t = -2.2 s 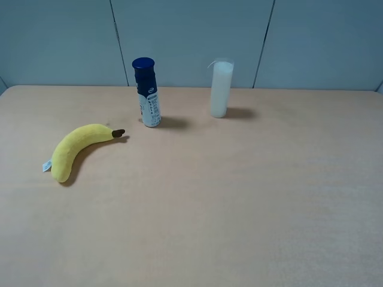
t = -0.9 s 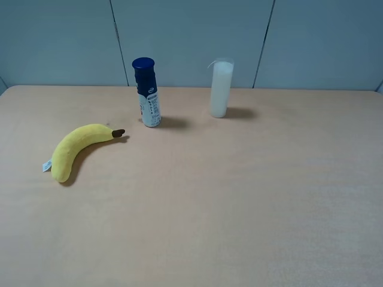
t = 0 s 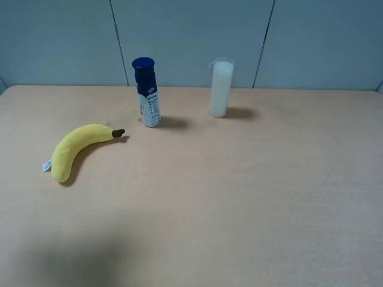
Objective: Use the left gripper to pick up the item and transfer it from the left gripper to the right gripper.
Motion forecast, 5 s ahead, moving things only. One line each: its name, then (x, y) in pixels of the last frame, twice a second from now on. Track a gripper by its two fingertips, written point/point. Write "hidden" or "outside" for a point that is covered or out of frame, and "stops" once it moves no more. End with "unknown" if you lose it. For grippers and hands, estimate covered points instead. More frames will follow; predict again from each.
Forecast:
yellow plush banana: (79, 143) (79, 143) (79, 143) (79, 143) (79, 143) (78, 141) (68, 128) (48, 108) (64, 112) (113, 119) (163, 126)
left gripper: outside (0, 139)/(23, 143) (19, 159)/(63, 163) (37, 167)/(81, 171) (46, 167)/(83, 172) (49, 166)/(68, 173) (36, 154)/(55, 162) (9, 135)/(31, 146) (20, 139)/(42, 151) (69, 139)/(82, 151) (118, 139)/(123, 152)

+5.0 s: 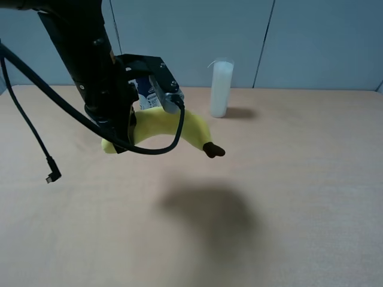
yellow plush banana: (163, 126) (186, 126) (187, 126) (189, 124) (190, 123) (190, 124) (191, 125) stops
left gripper: (118, 139)/(123, 152) (137, 138)/(143, 151) (138, 138)/(144, 151) (140, 136)/(145, 150) (142, 135)/(147, 148) (143, 135)/(152, 148) (141, 135)/(161, 151) (120, 126)/(145, 146) (68, 94)/(91, 112) (15, 63)/(37, 79) outside
right gripper: outside (344, 130)/(382, 81) (244, 149)/(275, 96) (212, 150)/(230, 112) (203, 153)/(206, 128) (214, 156)/(205, 139) stops

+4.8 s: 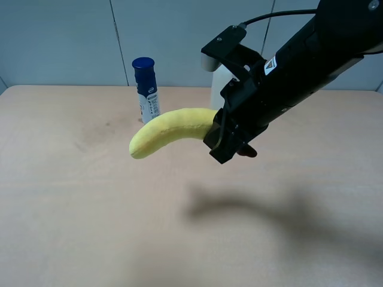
yellow plush banana: (190, 127) (190, 127) (187, 123) (186, 120) (184, 117) (184, 116) (191, 115) (258, 102) (289, 106) (279, 123) (269, 140)
right gripper: (215, 158)/(206, 141) (215, 158)/(206, 141) (212, 155)/(203, 138) (210, 152)/(202, 135) (208, 149)/(200, 132) (208, 149)/(200, 132) (210, 142)/(209, 126) (273, 122)/(269, 104) (301, 124)/(297, 104) (291, 141)/(288, 123) (280, 158)/(279, 142)

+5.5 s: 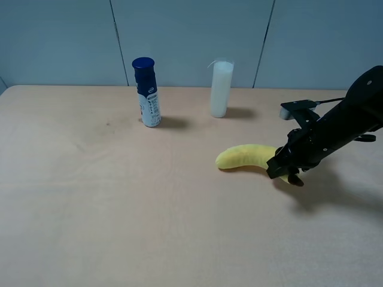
yellow plush banana: (259, 158) (265, 169) stops
right gripper: (269, 176)/(269, 162) (259, 178)/(265, 153) (281, 135)/(294, 103) (320, 129)/(339, 87) outside outside outside outside outside outside outside

